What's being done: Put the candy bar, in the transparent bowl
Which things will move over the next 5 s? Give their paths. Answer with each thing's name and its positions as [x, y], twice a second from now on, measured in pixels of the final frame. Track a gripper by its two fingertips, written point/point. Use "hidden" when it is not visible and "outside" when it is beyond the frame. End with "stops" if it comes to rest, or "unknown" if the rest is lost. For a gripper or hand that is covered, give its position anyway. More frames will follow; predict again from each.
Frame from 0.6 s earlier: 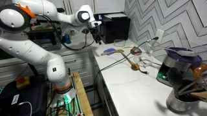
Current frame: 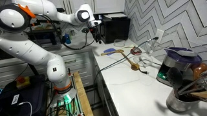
gripper: [101, 44]/[98, 42] [100, 24]/[95, 26] [101, 11]/[95, 13] [100, 11]/[94, 14] [100, 10]/[94, 13] [100, 10]/[94, 13] [102, 11]/[96, 14] [103, 14]/[98, 16] [101, 17]/[98, 18] [100, 17]/[100, 17] [101, 15]/[101, 15]

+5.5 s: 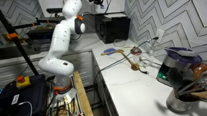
blue and white candy bar: [102, 7] [106, 9] [108, 9] [118, 12] [120, 14] [121, 17] [130, 19] [135, 30] [134, 38] [144, 38] [151, 40]
gripper: [103, 6]/[103, 6] [106, 8]/[106, 8] [107, 8]/[107, 8] [117, 10]/[117, 10] [117, 16]/[117, 16] [117, 16]/[117, 16] [128, 17]/[128, 17] [133, 28]/[133, 28] [132, 37]/[132, 37] [142, 35]/[142, 35] [150, 38]/[150, 38]

